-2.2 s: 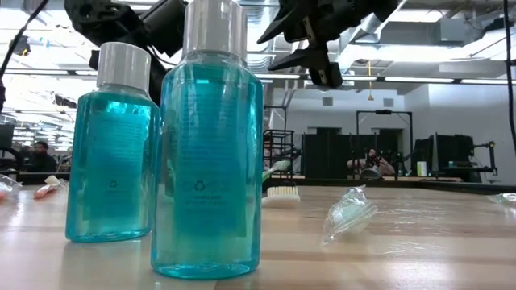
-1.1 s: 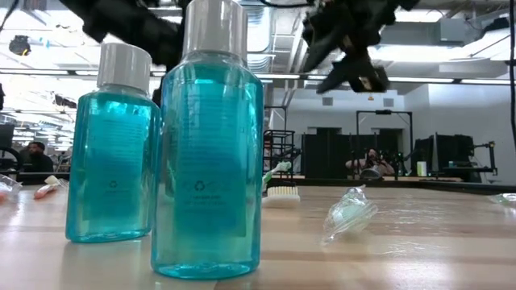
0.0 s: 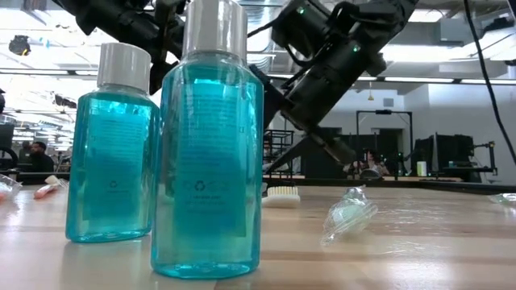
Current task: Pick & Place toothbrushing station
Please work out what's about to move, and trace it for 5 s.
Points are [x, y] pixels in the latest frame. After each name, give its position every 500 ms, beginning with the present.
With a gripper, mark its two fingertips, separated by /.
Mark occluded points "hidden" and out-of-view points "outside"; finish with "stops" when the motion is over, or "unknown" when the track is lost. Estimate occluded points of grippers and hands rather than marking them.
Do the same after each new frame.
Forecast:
green and white toothbrush: hidden hidden hidden hidden [184, 121] hidden hidden hidden [235, 125] hidden hidden
green and white toothbrush: [255, 184] hidden hidden [283, 198] [281, 199] [284, 198] [292, 198] [293, 198] [294, 197] stops
robot's left gripper: [202, 85]/[208, 69] [199, 92]/[204, 77] [194, 97]/[199, 82] [194, 97]/[199, 82] [196, 101]/[202, 86] [213, 121]/[220, 108] [217, 130]/[224, 117] stops
robot's right gripper: [247, 155]/[265, 171] [254, 159]/[270, 173] [252, 156]/[262, 165] [245, 153]/[246, 154] [210, 103]/[210, 103] [223, 173]/[223, 173] [205, 158]/[205, 158] [190, 128]/[190, 128] [209, 140]/[209, 140] [219, 154]/[219, 154] [224, 128]/[224, 128]

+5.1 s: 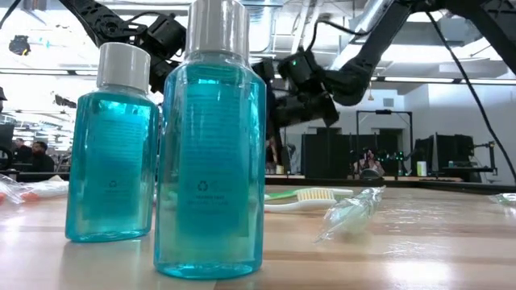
green and white toothbrush: hidden [239, 158] [257, 155] [280, 151] [331, 133] [358, 103] [329, 85] [294, 72] [259, 59] hidden hidden
robot's left gripper: [220, 125]/[227, 114] [222, 124]/[230, 111] [228, 119]/[236, 104] [230, 124]/[238, 111] [225, 157]/[226, 156] [232, 138]/[232, 138] [253, 90]/[257, 72] [243, 44]/[245, 33] [178, 28]/[181, 21] [185, 30]/[188, 23] [186, 27]/[189, 20]
robot's right gripper: [227, 125]/[227, 125] [248, 158]/[248, 158] [256, 143]/[256, 143] [262, 145]/[262, 145] [289, 121]/[289, 121] [320, 111]/[320, 111] [293, 89]/[293, 90] [257, 54]/[257, 54] [252, 43]/[252, 43] [229, 68]/[229, 68] [227, 67]/[227, 67]

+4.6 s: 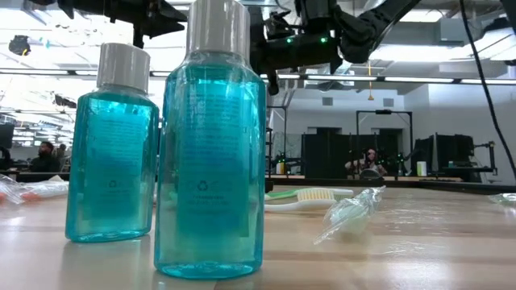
robot's left gripper: [185, 28]/[188, 22] [186, 26]/[189, 20] [187, 26]/[189, 19] [187, 26]/[189, 19] [187, 25]/[189, 19] [187, 24]/[190, 18] [188, 37]/[190, 31] [188, 35]/[190, 29] [189, 34]/[191, 28] [193, 23]/[193, 14] [201, 37]/[201, 28]
robot's right gripper: [225, 63]/[225, 63] [230, 69]/[230, 69] [237, 60]/[237, 60] [239, 74]/[239, 74] [246, 76]/[246, 76] [234, 88]/[234, 88] [231, 89]/[234, 92] [233, 79]/[235, 82] [235, 63]/[240, 69] [281, 11]/[284, 19] [310, 79]/[311, 87]

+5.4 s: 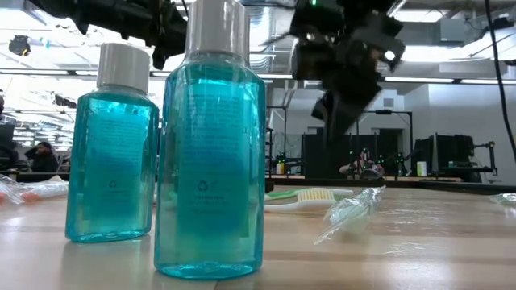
robot's left gripper: [205, 48]/[206, 40] [205, 49]/[206, 42] [202, 53]/[203, 46] [202, 50]/[202, 43] [200, 35]/[197, 25] [199, 31]/[195, 20] [196, 25]/[192, 13] [196, 24]/[191, 12] [196, 24]/[191, 13] [196, 25]/[192, 14] [200, 33]/[197, 23]
robot's right gripper: [333, 140]/[328, 146] [328, 154]/[321, 160] [291, 82]/[292, 95] [244, 59]/[251, 71] [225, 116]/[239, 125] [244, 88]/[255, 97] [238, 79]/[248, 87] [228, 94]/[240, 102] [328, 133]/[342, 133] [336, 159]/[346, 160] [328, 162]/[327, 161]

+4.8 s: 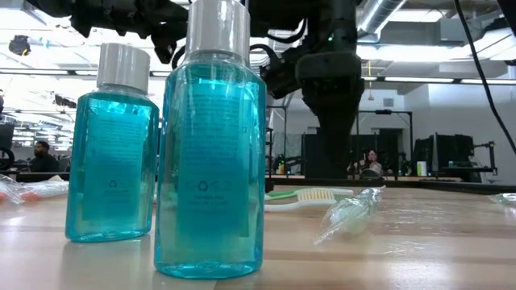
green and white toothbrush: [295, 193] [295, 193] [295, 194] [293, 196] [287, 196] [308, 194] [317, 133] [294, 51] [246, 50] [242, 37] hidden
plastic-wrapped green toothbrush: [352, 213] [352, 213] [352, 213] [352, 213] [352, 213] [359, 212] [369, 210] [374, 209] stops
robot's left gripper: [199, 30]/[195, 20] [200, 34]/[197, 24] [200, 34]/[197, 24] [202, 41]/[201, 32] [203, 43]/[202, 35] [203, 43]/[202, 35] [203, 42]/[202, 33] [207, 27]/[205, 16] [213, 46]/[213, 34] [222, 27]/[221, 10] [225, 22]/[222, 5]
robot's right gripper: [334, 161]/[335, 161] [332, 159]/[328, 162] [329, 159]/[326, 165] [350, 197]/[344, 198] [341, 207]/[337, 207] [351, 205]/[350, 205] [429, 125]/[429, 126] [297, 58]/[297, 58] [255, 54]/[255, 54] [247, 33]/[247, 33] [237, 30]/[237, 30]

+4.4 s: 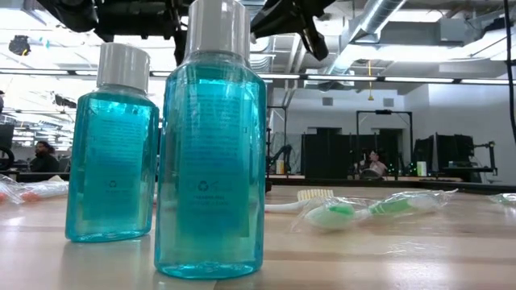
robot's left gripper: [222, 30]/[220, 14] [225, 24]/[222, 8] [225, 19]/[222, 3] [224, 18]/[222, 5] [224, 19]/[221, 5] [222, 11]/[222, 9] [221, 22]/[221, 20] [232, 52]/[231, 50] [238, 66]/[238, 65] [244, 78]/[244, 77] [249, 99]/[249, 98]
robot's right gripper: [250, 36]/[250, 36] [239, 27]/[239, 27] [210, 23]/[210, 23] [224, 43]/[224, 43] [224, 36]/[224, 37] [225, 36]/[225, 36] [243, 4]/[251, 20] [287, 0]/[297, 17] [287, 2]/[294, 14] stops

